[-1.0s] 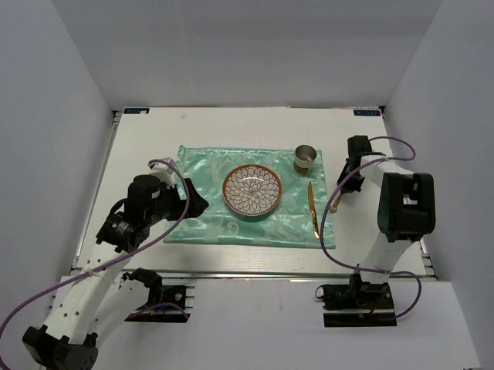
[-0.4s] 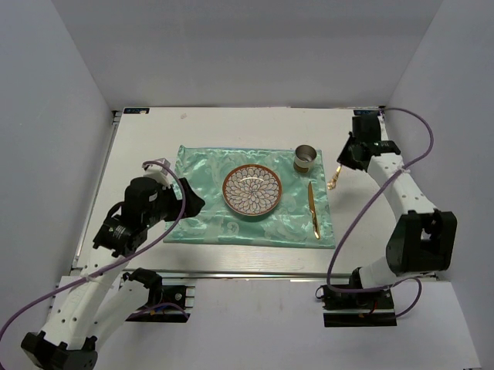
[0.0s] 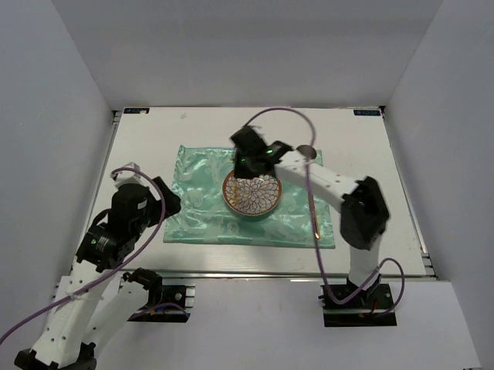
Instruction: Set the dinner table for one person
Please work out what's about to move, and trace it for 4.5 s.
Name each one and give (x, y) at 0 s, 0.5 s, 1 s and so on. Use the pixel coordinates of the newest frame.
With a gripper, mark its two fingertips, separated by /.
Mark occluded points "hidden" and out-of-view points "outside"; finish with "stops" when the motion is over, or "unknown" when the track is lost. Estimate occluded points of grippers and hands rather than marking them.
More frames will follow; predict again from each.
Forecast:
gold fork: (235, 172) (197, 201) (187, 206) stops
robot's left gripper: (153, 209)/(178, 198) (119, 218)/(142, 200) (118, 217)/(142, 200) (119, 216)/(143, 200) (120, 216)/(144, 200) (120, 216)/(144, 200) (120, 216)/(144, 200) (120, 215)/(146, 200) (123, 196)/(153, 184) (119, 199)/(150, 187)
robot's right gripper: (237, 175)/(237, 175) (197, 203)/(197, 203) (184, 208)/(184, 208) (183, 207)/(183, 207) (186, 207)/(186, 207) (188, 205)/(188, 205) (180, 203)/(190, 205) (199, 180)/(223, 180) (322, 190)/(352, 190) (354, 207)/(384, 207)

